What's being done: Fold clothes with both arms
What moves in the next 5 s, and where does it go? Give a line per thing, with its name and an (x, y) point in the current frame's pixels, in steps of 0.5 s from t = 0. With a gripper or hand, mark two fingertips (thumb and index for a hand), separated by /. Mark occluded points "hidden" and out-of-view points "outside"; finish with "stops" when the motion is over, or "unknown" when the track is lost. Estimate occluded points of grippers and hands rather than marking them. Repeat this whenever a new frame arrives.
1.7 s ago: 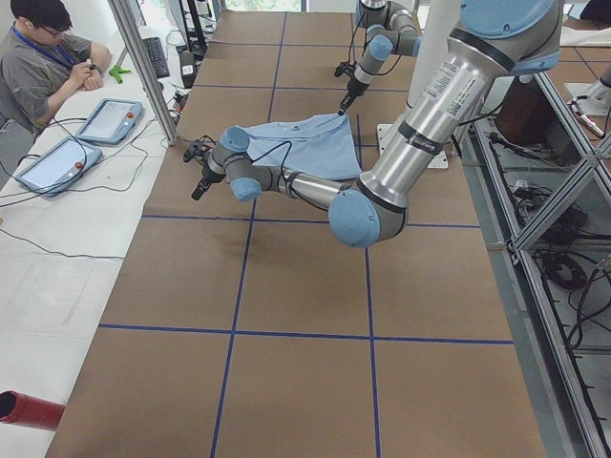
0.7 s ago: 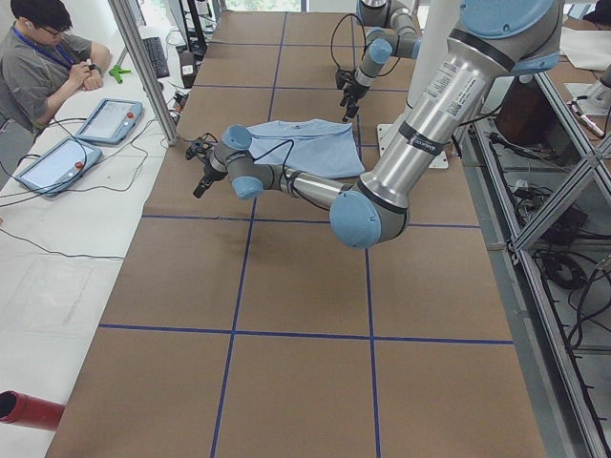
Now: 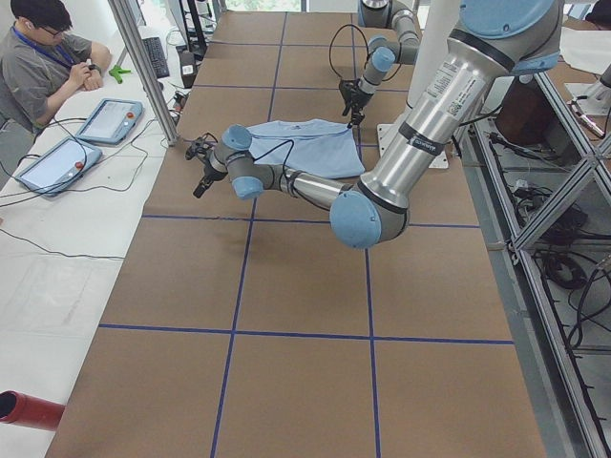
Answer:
robot's right gripper: (349, 129)/(344, 117) (350, 128)/(346, 120) (349, 127)/(347, 123) (348, 125)/(348, 125) (347, 123)/(347, 123) (348, 115)/(348, 115) (355, 116)/(355, 116) (349, 121)/(349, 112) (338, 124)/(336, 110) stops

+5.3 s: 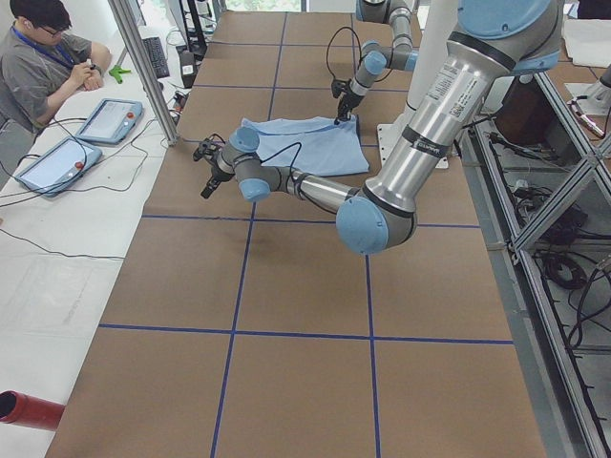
robot's left gripper: (205, 196)/(218, 179) (206, 196)/(218, 179) (206, 196)/(219, 179) (206, 196)/(219, 179) (220, 187)/(230, 167) (285, 174)/(289, 152) (339, 167)/(336, 146) (357, 169)/(352, 153) (365, 170)/(360, 154) (367, 170)/(362, 156) (364, 165)/(363, 161)
robot's right gripper: (336, 125)/(336, 125) (335, 123)/(335, 123) (337, 118)/(337, 117) (340, 119)/(340, 116) (333, 114)/(335, 106) (324, 106)/(330, 102) stops

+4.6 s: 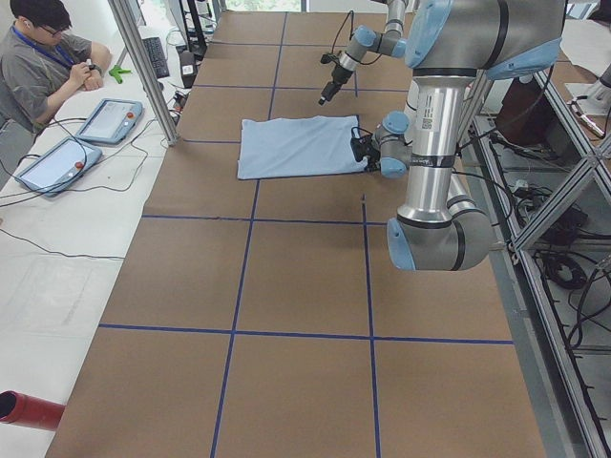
light blue garment: (302, 148) (302, 148) (302, 148) (302, 148) (302, 148) (301, 148) (300, 147) (300, 147) (305, 145) (310, 144) (314, 143)
hand on the left: (90, 64)/(95, 68) (95, 64)/(100, 68) (100, 63)/(106, 68) (106, 63)/(112, 68) (118, 68)/(127, 71) (119, 68)/(129, 71) (120, 69)/(131, 71) (121, 70)/(132, 72) (120, 69)/(130, 71) (119, 68)/(128, 71) (117, 67)/(124, 70)
robot's left gripper: (366, 169)/(362, 156) (363, 163)/(363, 162) (362, 161)/(362, 160) (362, 161)/(362, 160) (362, 161)/(362, 160) (362, 161)/(361, 160) (362, 160)/(361, 160) (361, 155)/(361, 154) (370, 124)/(370, 123) (372, 109)/(372, 108) (338, 119)/(338, 118)
robot's right gripper: (320, 106)/(327, 102) (322, 108)/(330, 105) (337, 116)/(347, 113) (349, 125)/(359, 119) (347, 127)/(357, 122) (345, 127)/(353, 123) (345, 127)/(348, 126) (344, 125)/(345, 125) (351, 100)/(352, 99) (351, 91)/(351, 91) (323, 100)/(324, 100)

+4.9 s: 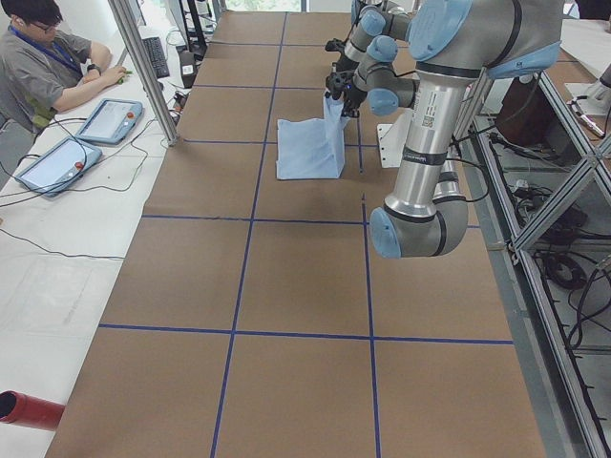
light blue garment: (314, 142) (311, 146) (308, 149) (305, 149) (303, 149) stops
hand on the left: (118, 68)/(126, 71) (108, 64)/(115, 69) (101, 61)/(107, 68) stops
robot's left gripper: (344, 115)/(344, 114) (314, 139)/(314, 139) (295, 158)/(295, 157) (289, 154)/(289, 154) (288, 158)/(288, 158) (286, 160)/(286, 158) (284, 162)/(287, 146) (284, 161)/(287, 143) (284, 161)/(287, 143) (284, 162)/(287, 143) (289, 168)/(292, 150)
robot's right gripper: (328, 97)/(329, 97) (306, 114)/(307, 113) (294, 123)/(295, 123) (287, 122)/(288, 121) (282, 125)/(283, 124) (279, 123)/(280, 122) (281, 127)/(286, 120) (295, 137)/(298, 125) (281, 134)/(285, 120) (254, 114)/(259, 100) (242, 100)/(248, 87)

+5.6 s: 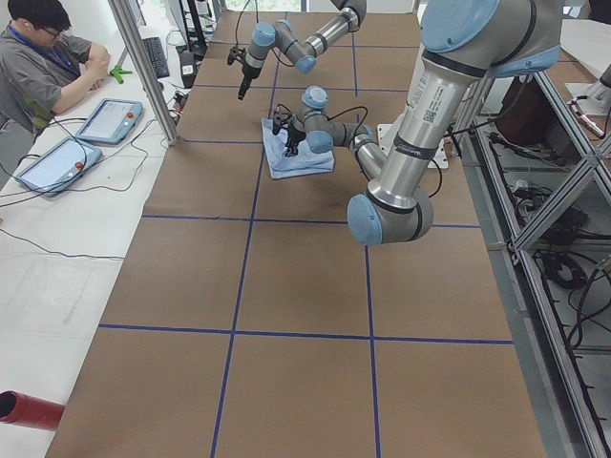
hand on the left: (102, 62)/(108, 67) (103, 64)/(108, 69) (103, 66)/(109, 71) (103, 68)/(109, 73) (103, 68)/(109, 73) (104, 68)/(110, 73) (117, 69)/(128, 73) (121, 69)/(132, 73) (118, 69)/(128, 73) (115, 68)/(125, 73) (113, 68)/(122, 73)
hand on the right: (84, 84)/(89, 90) (83, 82)/(87, 89) (82, 81)/(85, 87) (81, 80)/(84, 87) (81, 80)/(84, 87) (81, 80)/(84, 87) (78, 79)/(81, 86) (76, 65)/(77, 68) (73, 42)/(72, 41) (70, 20)/(66, 14) (61, 15)/(57, 8)
robot's left gripper: (287, 156)/(288, 147) (284, 158)/(283, 151) (282, 162)/(281, 153) (284, 162)/(283, 153) (283, 158)/(283, 157) (269, 166)/(269, 166) (262, 173)/(262, 165) (255, 174)/(260, 156) (245, 191)/(258, 173) (233, 252)/(255, 232) (258, 315)/(274, 286)
robot's right gripper: (241, 100)/(247, 88) (242, 101)/(247, 89) (243, 103)/(249, 90) (245, 104)/(250, 91) (246, 105)/(251, 93) (246, 106)/(251, 93) (246, 106)/(251, 93) (246, 95)/(249, 83) (253, 54)/(251, 43) (271, 16)/(268, 6) (302, 8)/outside

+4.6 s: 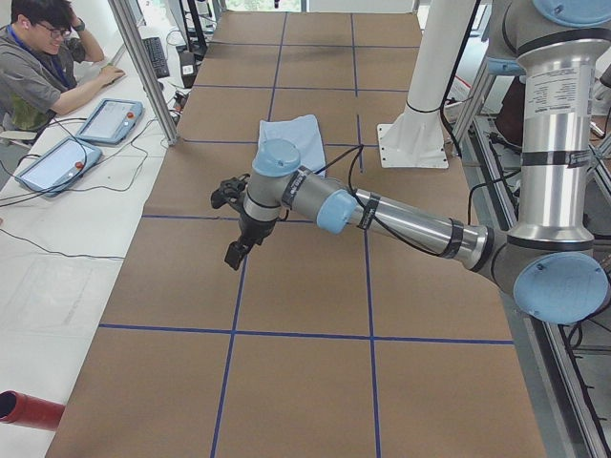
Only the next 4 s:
hand on the right: (70, 14)/(65, 8) (59, 15)/(54, 8) (47, 16)/(43, 8) (46, 17)/(41, 9) (48, 18)/(44, 10) (51, 20)/(46, 11) (54, 23)/(49, 15) (56, 27)/(51, 20) (57, 30)/(52, 22)
robot's left gripper: (236, 270)/(257, 247) (264, 322)/(278, 291) (274, 324)/(285, 291) (272, 319)/(284, 287) stops
robot's right gripper: (279, 10)/(276, 1) (306, 8)/outside (311, 10)/(309, 2) stops

